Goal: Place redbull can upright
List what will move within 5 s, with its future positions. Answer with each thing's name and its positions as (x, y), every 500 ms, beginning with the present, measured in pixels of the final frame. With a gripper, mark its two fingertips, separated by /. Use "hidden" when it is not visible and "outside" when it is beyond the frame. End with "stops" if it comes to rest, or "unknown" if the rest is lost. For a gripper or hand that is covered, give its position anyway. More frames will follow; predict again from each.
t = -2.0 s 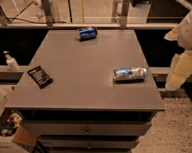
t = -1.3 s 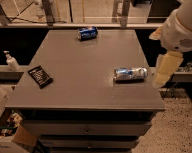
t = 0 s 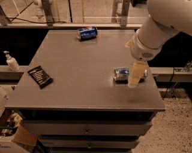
silver and blue Red Bull can: (131, 74) (131, 74) (131, 74) (131, 74) (131, 73) (132, 71) (134, 69) (133, 61) (126, 53) (119, 48) (118, 49)
robot gripper with yellow fingers: (132, 86)/(126, 45) (128, 87)/(123, 48) (125, 89)/(121, 51) (124, 86)/(121, 55) (124, 79)/(122, 64) (125, 77)/(124, 62) (127, 76)/(125, 60) (125, 66)/(125, 52) (119, 55)/(121, 43) (113, 49)/(117, 38) (112, 49)/(116, 38)

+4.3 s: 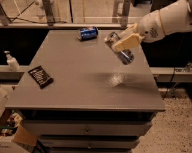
silver and blue Red Bull can: (119, 48) (118, 48) (117, 49) (120, 51) (119, 50) (117, 49) (116, 49) (115, 50) (116, 51) (116, 53) (117, 53)
robot gripper with yellow fingers: (113, 48)/(117, 38) (112, 49)/(116, 38) (111, 49)/(115, 38) (114, 51)/(118, 41) (113, 50)/(118, 40) (112, 48)/(117, 40) (112, 48)/(118, 40) (112, 48)/(118, 41) (112, 50)/(119, 43) (113, 52)/(120, 45) (114, 53)/(121, 46)

